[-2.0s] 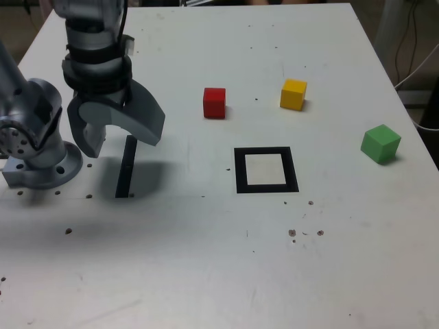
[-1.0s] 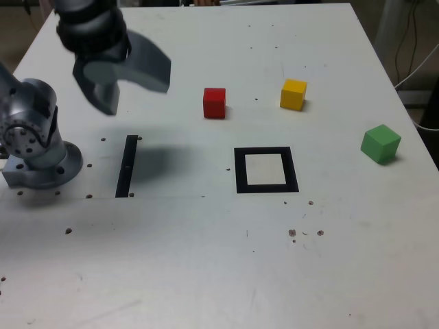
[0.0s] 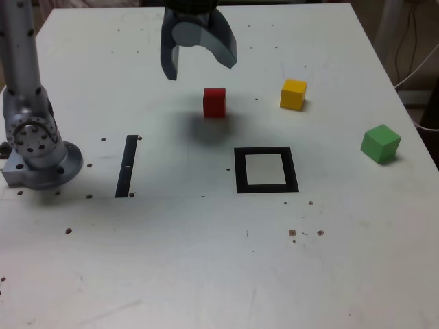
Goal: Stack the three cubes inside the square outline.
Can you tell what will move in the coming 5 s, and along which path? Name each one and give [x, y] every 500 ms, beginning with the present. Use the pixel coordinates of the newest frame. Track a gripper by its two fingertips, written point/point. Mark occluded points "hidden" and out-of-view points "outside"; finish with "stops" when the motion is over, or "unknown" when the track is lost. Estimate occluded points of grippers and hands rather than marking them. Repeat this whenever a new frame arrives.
red cube: [215, 104] [215, 104] [214, 104] [212, 104] [211, 104] [217, 108] [223, 113] [231, 120] [242, 133] [253, 147] [259, 154]
gripper: [231, 80]/[178, 72] [230, 104]/[182, 93] [233, 112]/[193, 102] [229, 106]/[198, 99] [225, 112]/[196, 105] [216, 110]/[199, 106] [214, 106]/[203, 104] [233, 130]/[221, 127] [252, 145]/[240, 143] [258, 153]/[246, 151] [259, 159]/[245, 157]

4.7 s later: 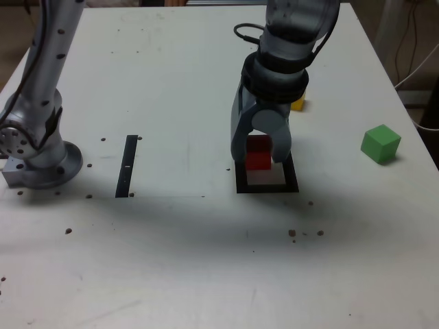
yellow cube: [294, 95] [294, 95] [294, 95] [294, 95] [294, 95] [294, 95] [294, 95] [294, 95] [292, 95] [288, 93] [275, 103]
gripper: [258, 156]/[246, 154] [267, 161]/[250, 158] [290, 164]/[247, 156] [305, 157]/[247, 147] [304, 124]/[248, 110] [307, 91]/[257, 79] [315, 98]/[270, 85] [316, 110]/[277, 99] [300, 104]/[279, 98] [294, 101]/[281, 97] [276, 83]/[264, 80]

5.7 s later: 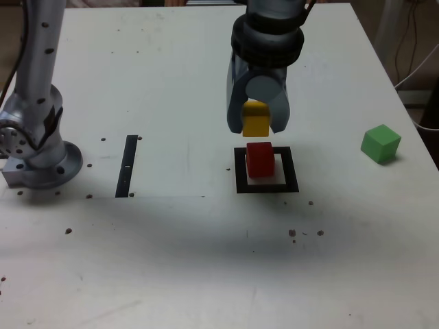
yellow cube: [256, 119] [255, 131] [256, 136] [259, 138] stops
gripper: [259, 126]/[245, 125] [260, 138]/[245, 136] [261, 142]/[246, 141] [266, 147]/[250, 145] [305, 151]/[247, 145] [298, 140]/[236, 134] [288, 118]/[224, 106] [330, 104]/[268, 84] [390, 143]/[331, 113] [392, 161]/[345, 125] [402, 165]/[362, 136]

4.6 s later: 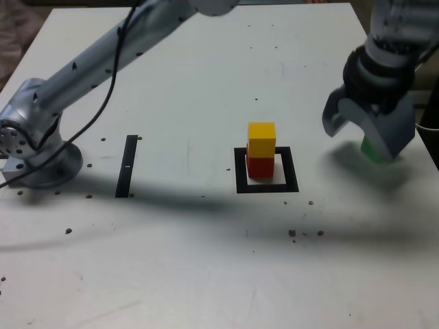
green cube: [381, 144] [381, 144] [379, 143] [375, 138] [370, 134] [307, 91] [258, 61] [263, 82] [257, 106] [259, 114] [261, 117]
gripper: [391, 167]/[345, 131] [400, 160]/[364, 134] [390, 151]/[368, 136] [385, 150]/[373, 142] [375, 136]/[365, 130] [309, 88]/[298, 84] [259, 58]/[245, 58] [268, 86]/[255, 86] [258, 109]/[245, 108] [264, 118]/[249, 117] [300, 123]/[247, 117]

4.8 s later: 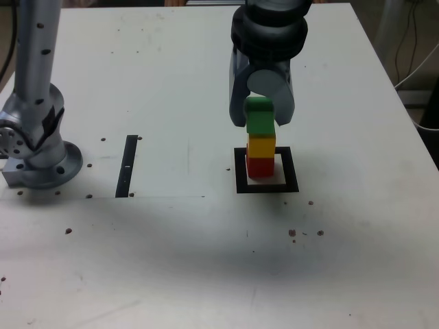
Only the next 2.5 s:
gripper: [278, 120]/[249, 118] [309, 120]/[245, 114] [308, 104]/[240, 98] [216, 91]/[149, 79] [145, 122]/[81, 108] [148, 140]/[85, 129]

